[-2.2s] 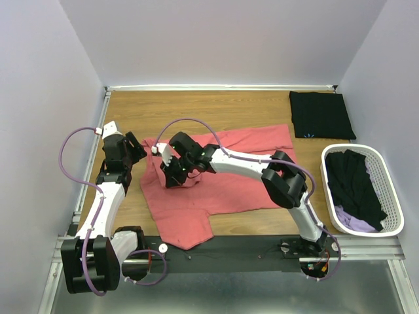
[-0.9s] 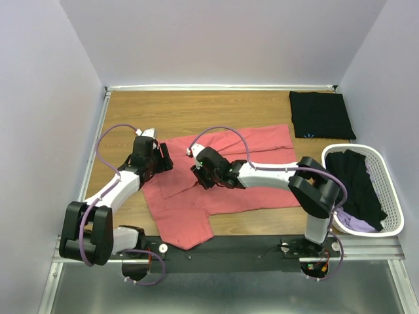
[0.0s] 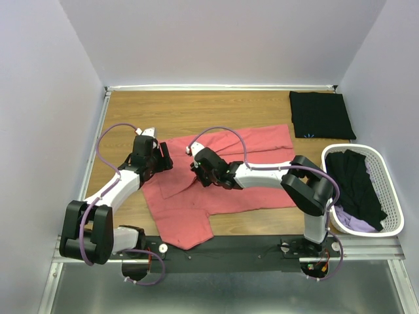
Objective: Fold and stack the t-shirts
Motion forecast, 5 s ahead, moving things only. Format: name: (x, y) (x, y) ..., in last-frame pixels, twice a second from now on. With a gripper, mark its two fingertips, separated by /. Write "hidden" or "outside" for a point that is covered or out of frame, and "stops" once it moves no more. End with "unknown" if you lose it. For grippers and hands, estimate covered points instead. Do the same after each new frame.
robot's left gripper: (158, 164)/(172, 162) (158, 164)/(172, 162) (158, 164)/(172, 162) (158, 165)/(172, 162) (156, 172)/(167, 166) (162, 188)/(170, 184) (166, 192)/(171, 190) (166, 193)/(171, 191) (169, 192)/(172, 190) (169, 191)/(169, 191) (165, 190)/(165, 190)
robot's right gripper: (198, 178)/(199, 177) (202, 177)/(202, 177) (203, 178)/(203, 178) (202, 189)/(205, 185) (213, 174)/(218, 172) (205, 172)/(210, 172) (207, 173)/(211, 173) (206, 173)/(211, 172) (206, 173)/(210, 173) (206, 177)/(210, 177) (205, 178)/(209, 177)

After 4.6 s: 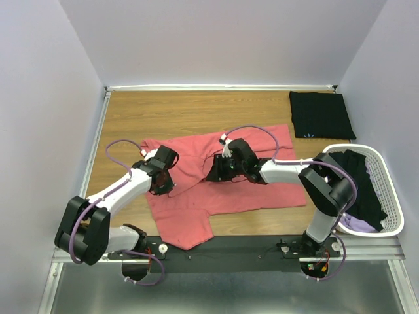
pink t-shirt: (220, 179) (220, 179) (220, 179) (220, 179) (220, 179) (220, 179) (220, 179) (218, 178) (215, 170) (214, 161) (215, 156)
robot's left gripper: (168, 191)/(168, 191) (164, 190)/(164, 190) (162, 186)/(162, 186) (158, 187)/(158, 187) (150, 189)/(164, 183) (135, 155)/(148, 146) (142, 141)/(149, 136) (144, 140)/(144, 140) (137, 135)/(137, 135) (142, 118)/(142, 118) (125, 103)/(137, 95)
robot's right gripper: (206, 179)/(210, 178) (205, 177)/(209, 177) (203, 177)/(207, 177) (204, 179)/(208, 179) (216, 165)/(221, 164) (277, 127)/(283, 129) (282, 121)/(285, 122) (277, 127)/(279, 129) (277, 123)/(279, 125) (275, 110)/(278, 113) (280, 101)/(288, 105)

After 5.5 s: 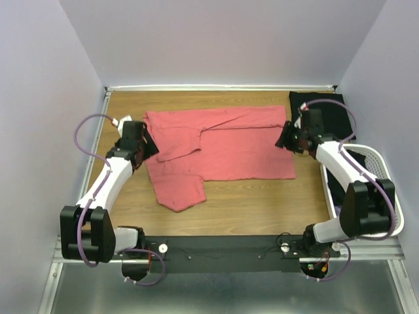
pink t-shirt: (215, 150) (215, 150) (215, 150) (215, 150) (215, 150) (214, 150) (212, 149) (210, 142) (210, 139) stops
robot's left gripper: (137, 158)/(152, 150) (141, 178)/(153, 172) (150, 175)/(150, 175) (150, 175)/(150, 175) (149, 174)/(149, 174) (146, 174)/(146, 174) (140, 166)/(140, 166) (139, 155)/(139, 155) (141, 143)/(141, 143) (142, 142)/(142, 142) (133, 145)/(147, 136)
robot's right gripper: (277, 144)/(288, 148) (282, 166)/(292, 170) (283, 167)/(292, 170) (287, 172)/(296, 176) (290, 175)/(298, 178) (291, 175)/(291, 175) (293, 169)/(293, 169) (290, 150)/(290, 150) (287, 141)/(287, 141) (286, 140)/(286, 140) (285, 139)/(291, 140)

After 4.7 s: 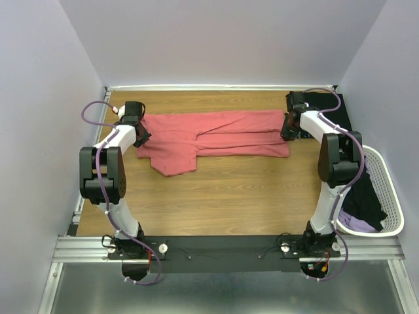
robot's left gripper: (142, 141)/(142, 141) (131, 144)/(146, 134) (146, 175)/(161, 168) (154, 173)/(165, 169) (162, 170)/(166, 168) (166, 164)/(166, 164) (168, 136)/(168, 136) (169, 120)/(169, 120) (167, 116)/(167, 116) (163, 115)/(163, 115) (156, 124)/(168, 121)
robot's right gripper: (287, 140)/(287, 140) (278, 135)/(288, 138) (215, 160)/(221, 160) (195, 169)/(200, 169) (196, 169)/(196, 169) (193, 165)/(193, 165) (193, 141)/(193, 141) (200, 128)/(200, 128) (201, 122)/(201, 122) (200, 125)/(200, 125) (200, 129)/(200, 129)

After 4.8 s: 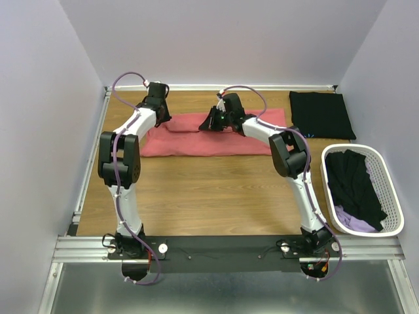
robot's left gripper: (160, 120)/(165, 118) (159, 124)/(170, 119) (161, 124)/(173, 118) (162, 124)/(173, 118) (164, 117)/(173, 113) (166, 121)/(175, 116) (158, 132)/(168, 126) (160, 132)/(165, 129) (160, 134)/(165, 131) (161, 131)/(161, 131) (158, 128)/(158, 128)

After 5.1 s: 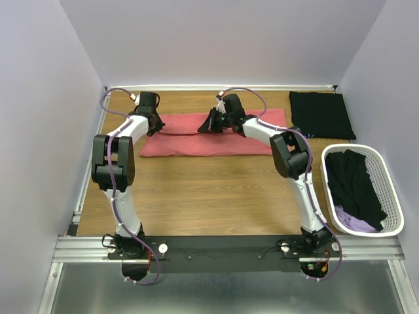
robot's left gripper: (157, 129)/(157, 129) (157, 132)/(157, 132) (142, 128)/(152, 122) (145, 145)/(148, 143) (139, 154)/(142, 152) (132, 156)/(137, 152) (128, 148)/(139, 141) (130, 151)/(140, 145) (130, 151)/(140, 145) (130, 151)/(140, 145) (138, 149)/(149, 144)
robot's right gripper: (199, 131)/(199, 131) (198, 137)/(199, 138) (211, 130)/(217, 132) (262, 143)/(267, 146) (280, 150)/(284, 153) (283, 157)/(287, 160) (271, 142)/(275, 144) (280, 137)/(281, 138) (283, 125)/(285, 126) (283, 143)/(284, 144) (284, 139)/(287, 141)

